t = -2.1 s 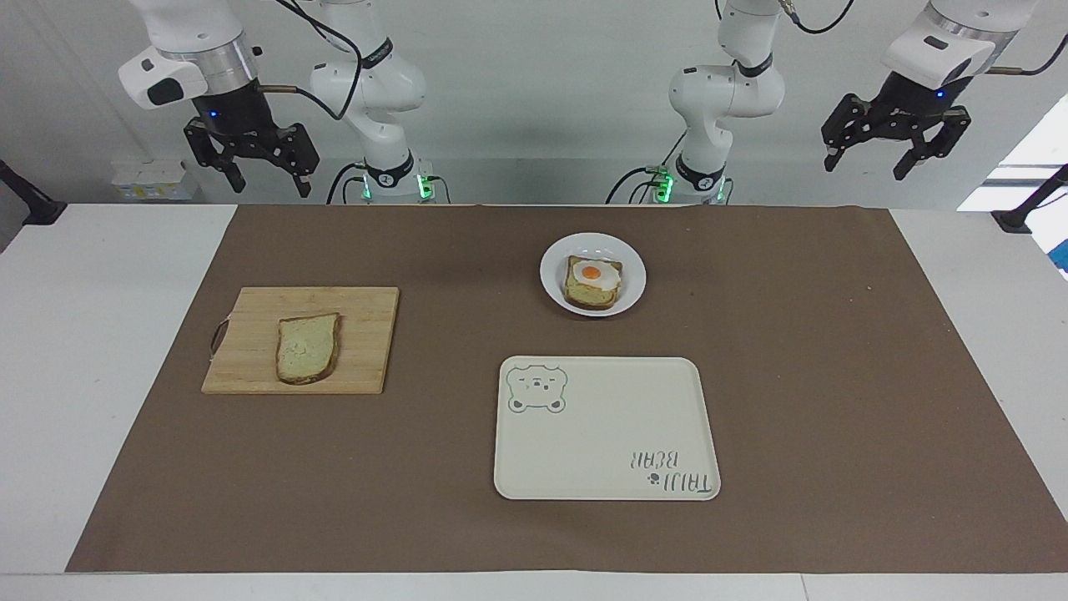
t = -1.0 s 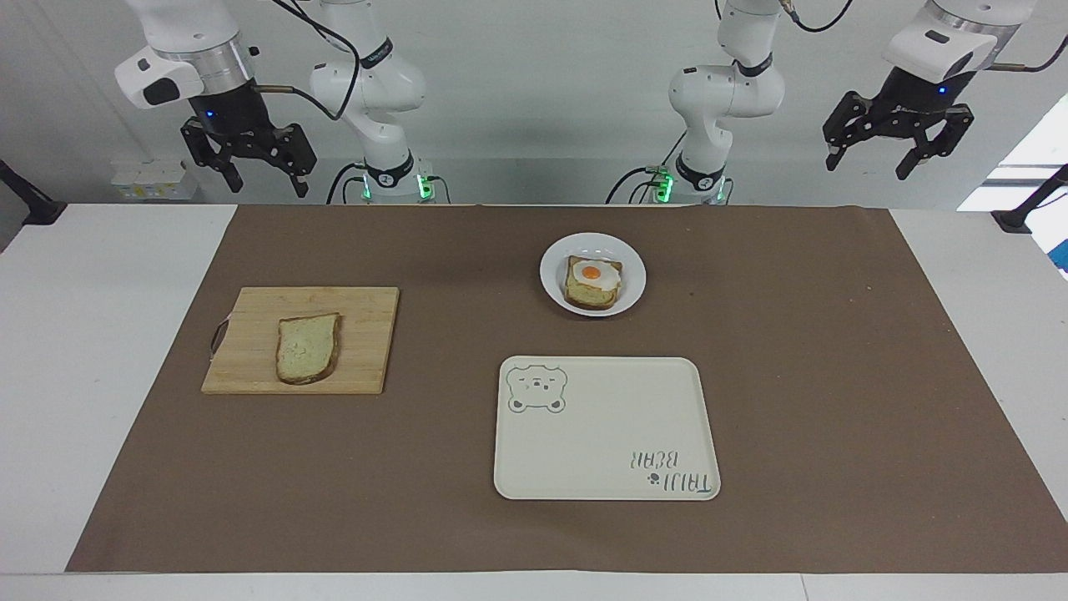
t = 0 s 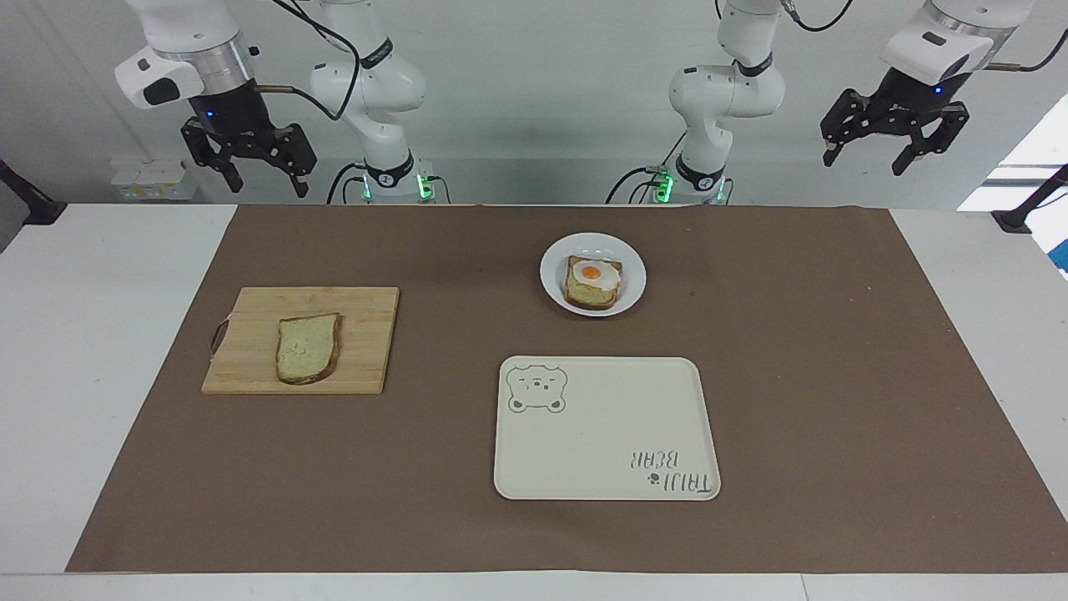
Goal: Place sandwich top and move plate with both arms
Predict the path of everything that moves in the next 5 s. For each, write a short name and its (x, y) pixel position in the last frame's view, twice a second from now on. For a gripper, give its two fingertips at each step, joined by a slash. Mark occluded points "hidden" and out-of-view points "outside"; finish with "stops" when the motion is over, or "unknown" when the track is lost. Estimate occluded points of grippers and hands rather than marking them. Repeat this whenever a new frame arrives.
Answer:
left gripper: (237, 190)/(302, 195) (237, 190)/(302, 195) (237, 190)/(302, 195) (237, 190)/(302, 195) (237, 190)/(302, 195) (237, 190)/(302, 195) (237, 190)/(302, 195) (227, 212)/(292, 214) (215, 255)/(281, 252) (222, 300)/(283, 294) (225, 338)/(282, 330)

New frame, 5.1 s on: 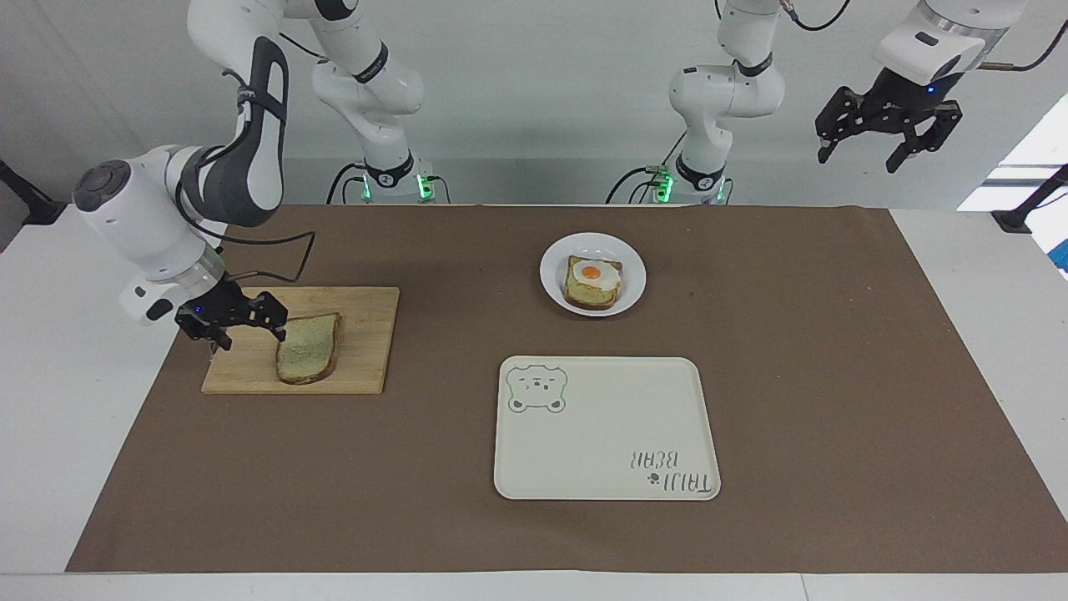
plain bread slice: (307, 347) (307, 347) (307, 347) (307, 347) (307, 347) (302, 346) (304, 322) (311, 292) (329, 282) (374, 281) (427, 286)
left gripper: (225, 347)/(282, 339) (238, 364)/(290, 354) (248, 367)/(296, 356) (266, 364)/(295, 357) (278, 362)/(292, 358) (272, 358)/(283, 355) (275, 334)/(284, 330) (284, 308)/(292, 303) (302, 299)/(310, 294) (348, 298)/(356, 293) (402, 302)/(409, 297)

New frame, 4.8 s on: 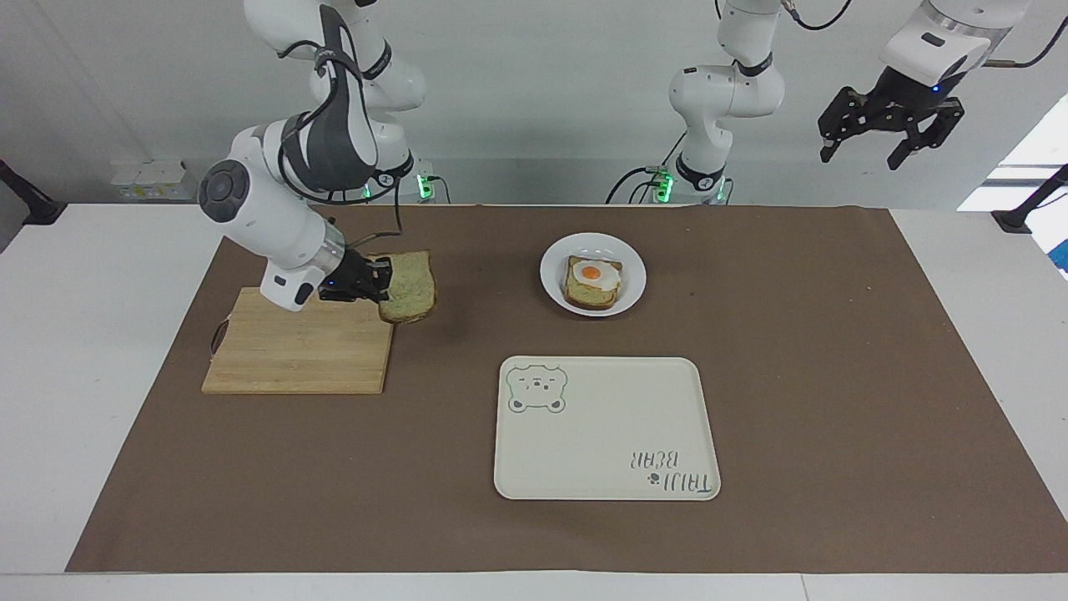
plain bread slice: (406, 285) (452, 287) (525, 278) (592, 275) (608, 282) (603, 286) stops
left gripper: (381, 302)/(389, 297) (427, 301)/(434, 296) (500, 289)/(507, 284) (569, 283)/(577, 278) (586, 290)/(595, 285) (582, 294)/(590, 289) (572, 296)/(590, 290) (531, 300)/(581, 292) (465, 302)/(521, 296) (416, 293)/(475, 291) (380, 270)/(439, 270)
right gripper: (824, 160)/(893, 169) (824, 160)/(893, 169) (823, 160)/(891, 169) (824, 160)/(890, 169) (822, 160)/(889, 169) (821, 160)/(887, 169) (819, 160)/(885, 169) (805, 158)/(868, 169) (767, 149)/(824, 168) (738, 155)/(788, 177) (704, 203)/(746, 221)

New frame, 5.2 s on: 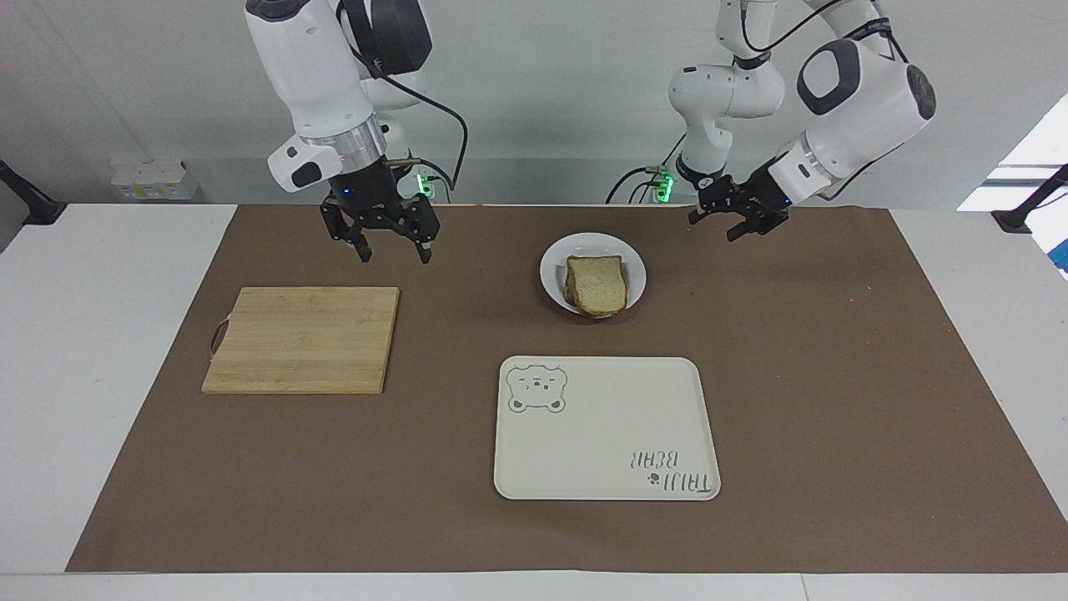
plain bread slice: (597, 285) (597, 285) (597, 285) (596, 286) (594, 287) (615, 311) (648, 372) (653, 411) (633, 429) (622, 434) (624, 436)
white round plate: (592, 274) (592, 274) (592, 274) (591, 274) (589, 274) (606, 299) (636, 360) (640, 397) (622, 414) (610, 417) (611, 417)
bread slice with fried egg: (592, 282) (592, 282) (592, 282) (591, 283) (589, 284) (608, 309) (640, 370) (643, 409) (625, 426) (613, 429) (614, 429)
left gripper: (365, 260)/(425, 262) (333, 249)/(395, 251) (281, 231)/(346, 235) (233, 213)/(297, 219) (191, 201)/(255, 212) (223, 216)/(285, 226) stops
right gripper: (691, 222)/(729, 239) (663, 245)/(690, 260) (646, 261)/(663, 274) (639, 268)/(650, 277) (631, 269)/(637, 272) (651, 289)/(656, 294) (683, 342)/(688, 347) (687, 374)/(692, 379) (668, 391)/(673, 396) (666, 389)/(690, 399) (693, 367)/(740, 383)

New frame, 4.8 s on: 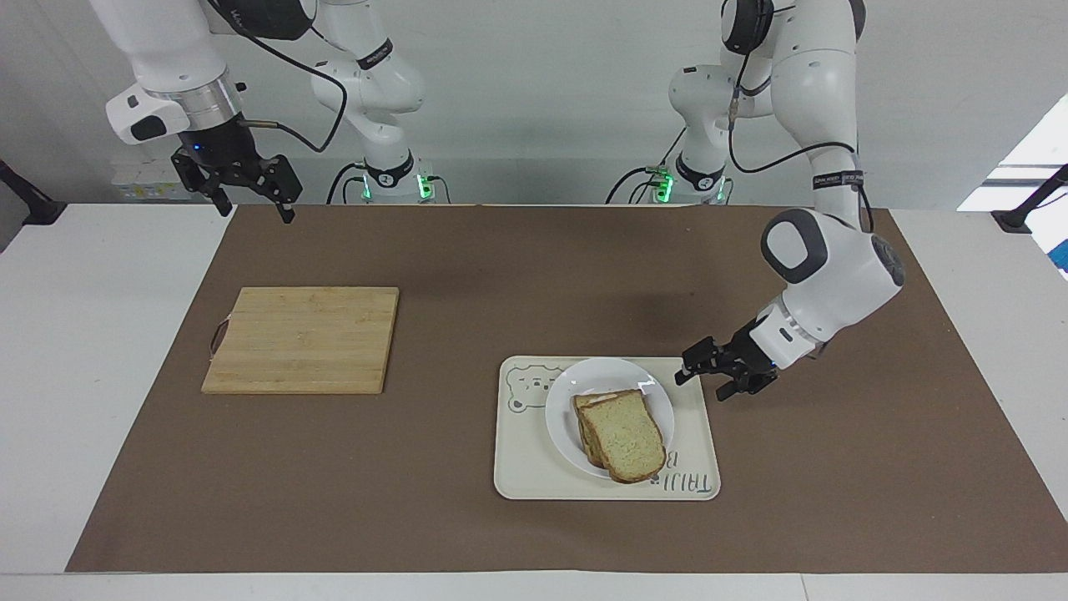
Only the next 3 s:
right gripper: (678, 382)/(719, 397) (713, 347)/(767, 364) (822, 240)/(893, 252) (842, 178)/(915, 189) (836, 161)/(906, 173) stops

